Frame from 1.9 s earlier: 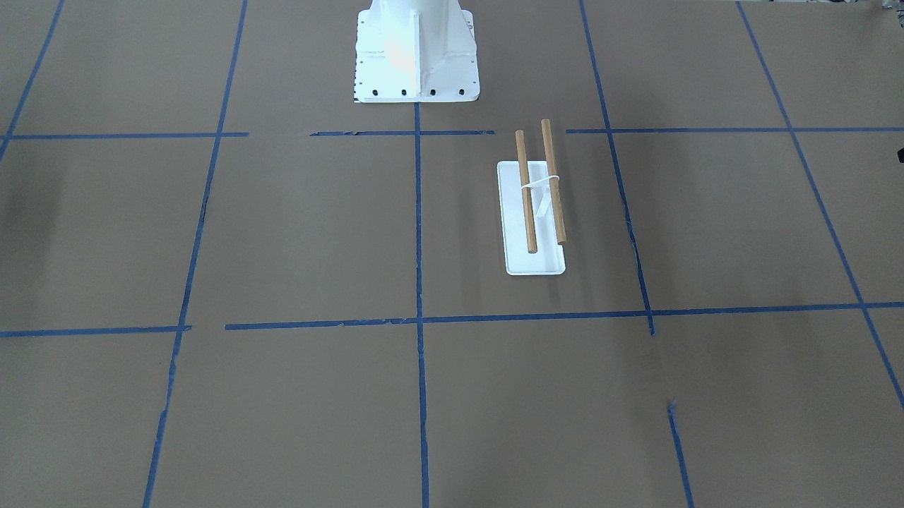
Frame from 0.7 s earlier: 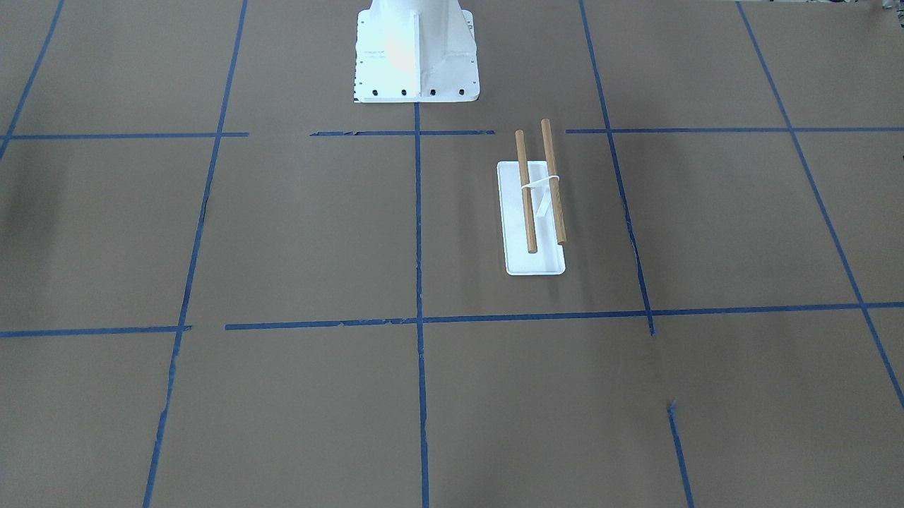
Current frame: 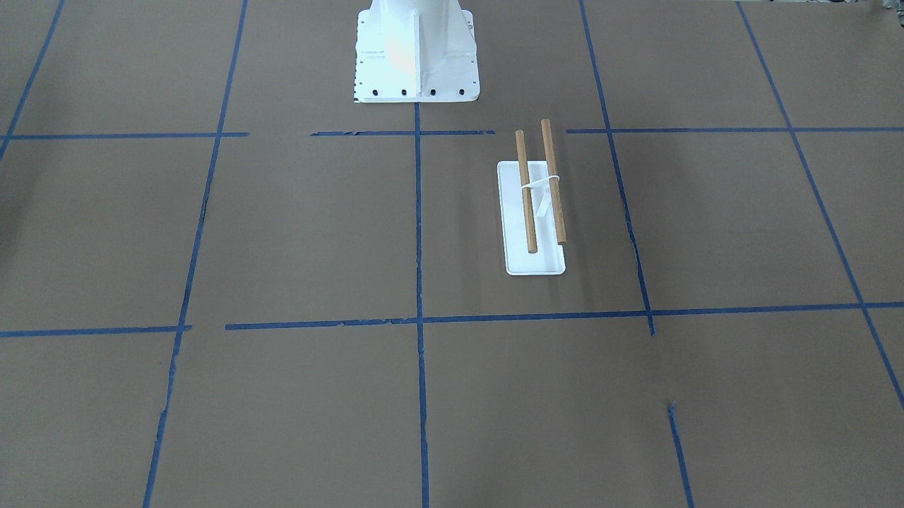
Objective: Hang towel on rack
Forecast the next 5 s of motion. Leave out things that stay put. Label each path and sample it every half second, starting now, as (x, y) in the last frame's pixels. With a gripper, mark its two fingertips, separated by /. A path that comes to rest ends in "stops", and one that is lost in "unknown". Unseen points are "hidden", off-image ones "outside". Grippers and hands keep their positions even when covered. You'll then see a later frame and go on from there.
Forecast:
purple towel: hidden hidden hidden hidden (54, 311) (205, 283) (322, 258) (357, 241) (392, 225) (410, 217) (410, 216)
robot's left gripper: outside outside outside outside outside/(861, 199) (706, 215)/(654, 202) (552, 206)/(506, 214) (494, 205)/(457, 227) (465, 196)/(431, 220) (451, 196)/(421, 221) (438, 216)/(435, 218)
robot's right gripper: outside outside outside outside (16, 297)/(14, 299) (199, 255)/(197, 257) (322, 216)/(320, 218) (378, 184)/(376, 186) (395, 176)/(393, 178) stops

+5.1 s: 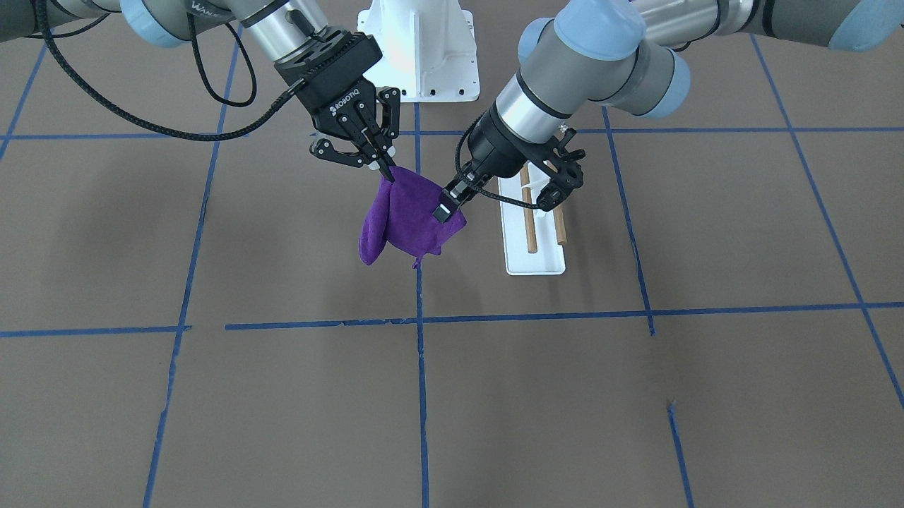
purple towel: (410, 216) (443, 236) (463, 230) (492, 226) (523, 226) (545, 228) (533, 230) stops
robot's left gripper: (439, 219)/(438, 220) (440, 221)/(439, 222) (462, 207)/(461, 208) (512, 197)/(511, 197) (588, 216)/(587, 216) (626, 226)/(625, 227) (641, 229)/(626, 235) (702, 219)/(659, 223) (841, 223)/(781, 214) outside outside
robot's right gripper: (395, 176)/(393, 178) (398, 166)/(379, 181) (357, 163)/(303, 193) (251, 220)/(192, 248) (111, 252)/(48, 290) (48, 256)/outside (36, 256)/outside outside outside outside outside

